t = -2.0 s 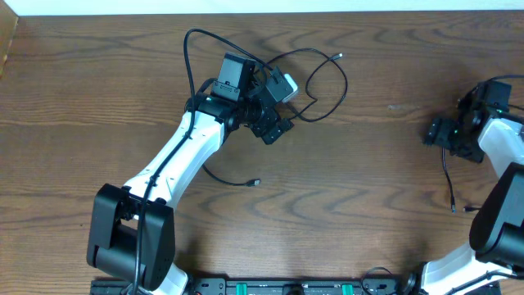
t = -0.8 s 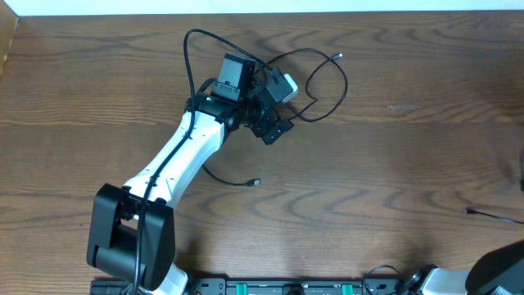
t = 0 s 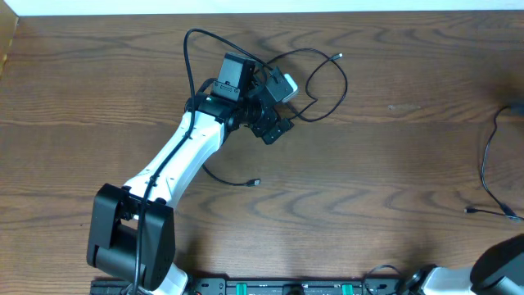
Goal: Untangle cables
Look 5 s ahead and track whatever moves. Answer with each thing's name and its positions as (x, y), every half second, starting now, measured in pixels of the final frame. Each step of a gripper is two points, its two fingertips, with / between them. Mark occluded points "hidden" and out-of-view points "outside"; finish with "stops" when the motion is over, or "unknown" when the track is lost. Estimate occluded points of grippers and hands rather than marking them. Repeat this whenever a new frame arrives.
robot's left gripper: (271, 94)/(291, 125) (272, 89)/(293, 121) (227, 99)/(259, 129) (188, 85)/(230, 110) (183, 88)/(224, 112) stops
robot's right gripper: (510, 94)/outside (366, 98)/(406, 87) (357, 113)/(394, 101) (301, 139)/(332, 118) (313, 154)/(337, 122) (296, 186)/(311, 150) (288, 174)/(304, 140) (297, 145)/(319, 115) (295, 136)/(317, 108) (289, 126)/(309, 103) (300, 117)/(300, 117)

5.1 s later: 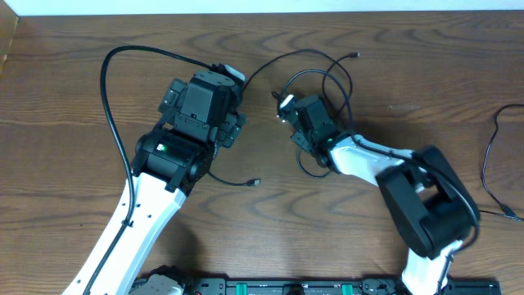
long black cable: (293, 111) (334, 113) (429, 150) (446, 170) (450, 170) (442, 170) (442, 170) (442, 170) (442, 170) (437, 168) (437, 166)
second black cable: (497, 172) (497, 172) hidden (503, 175) (505, 179) stops
robot's right gripper: (305, 119)/(305, 119) (399, 62)/(399, 62) outside outside outside (520, 117)/outside (440, 146)/(475, 173) (461, 140)/(466, 181) (449, 163)/(450, 193) (458, 181)/(458, 191) (468, 175)/(468, 175)

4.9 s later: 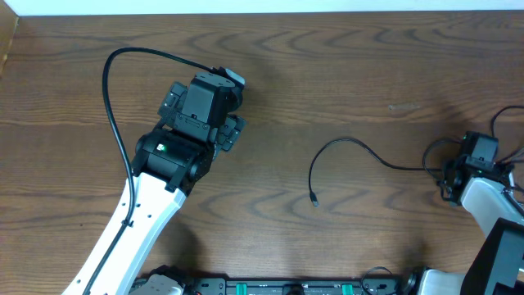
robot's left gripper: (185, 92)/(225, 117) (185, 93)/(225, 117) (185, 93)/(225, 117) (191, 94)/(231, 119) (191, 94)/(231, 119) (191, 94)/(231, 119) (192, 95)/(232, 120) (197, 97)/(235, 122) stops
robot's right gripper: (462, 180)/(462, 180) outside outside (424, 103)/(443, 137) (392, 123)/(407, 156) (393, 110)/(406, 143) (426, 128)/(434, 168) (434, 150)/(429, 189) (423, 130)/(418, 167) (427, 139)/(423, 176) (445, 156)/(440, 182)

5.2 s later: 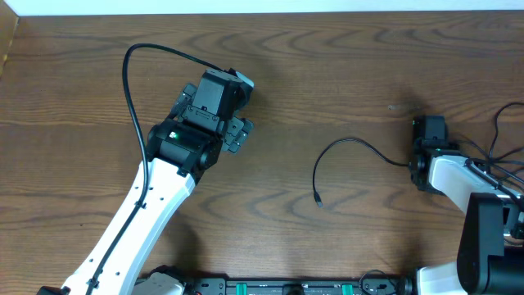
long black cable: (437, 165) (437, 164) (437, 164) (438, 163) (439, 159) (440, 155) stops
robot's right gripper: (448, 155)/(442, 184) (455, 154)/(446, 185) (463, 151)/(453, 185) (466, 145)/(456, 176) (454, 123)/(437, 154) (448, 124)/(426, 153) (424, 118)/(406, 150) (387, 123)/(398, 155) (389, 123)/(399, 156) (367, 128)/(367, 155) (367, 152)/(367, 152)

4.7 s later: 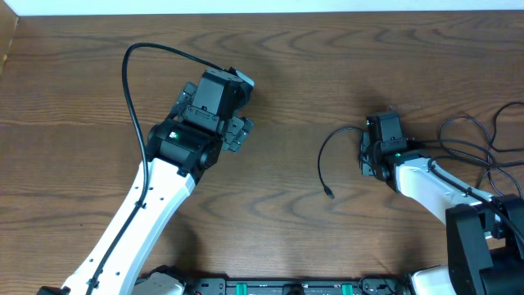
robot's right gripper: (367, 141)/(366, 153) (371, 152)/(371, 152) (386, 131)/(389, 156) (380, 118)/(383, 144) (378, 129)/(378, 129) (403, 125)/(403, 125) (423, 112)/(430, 145) (392, 123)/(397, 153) (385, 107)/(378, 135) (397, 106)/(387, 135) (400, 111)/(391, 136)

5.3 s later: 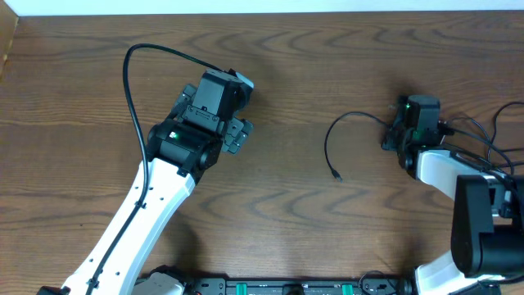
long black cable: (442, 145) (443, 143) (450, 149) (471, 163) (497, 171) (503, 148) (499, 129) (493, 118) (489, 117) stops
second black cable: (500, 184) (500, 184) (500, 184) (502, 180) (505, 173) (505, 170) stops
robot's right gripper: (402, 100)/(391, 131) (392, 123)/(392, 123) (423, 129)/(423, 129) (495, 142)/(495, 142) outside outside outside (506, 71)/outside (480, 96)/(518, 119) (476, 83)/(498, 118) (427, 82)/(443, 115)

